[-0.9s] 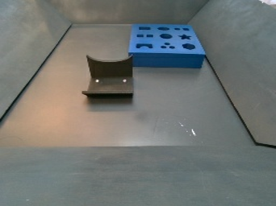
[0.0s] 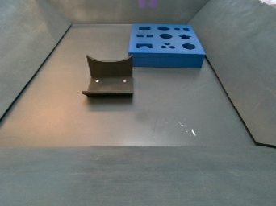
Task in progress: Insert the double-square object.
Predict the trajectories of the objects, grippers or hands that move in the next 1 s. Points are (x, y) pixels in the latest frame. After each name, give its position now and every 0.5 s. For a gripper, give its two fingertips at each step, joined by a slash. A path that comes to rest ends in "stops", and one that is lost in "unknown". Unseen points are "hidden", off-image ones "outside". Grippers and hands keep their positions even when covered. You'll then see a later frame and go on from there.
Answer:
purple double-square peg: (148, 1) (146, 6) (146, 19)
robot gripper: outside (136, 5)/(157, 5) (136, 18)/(156, 18)

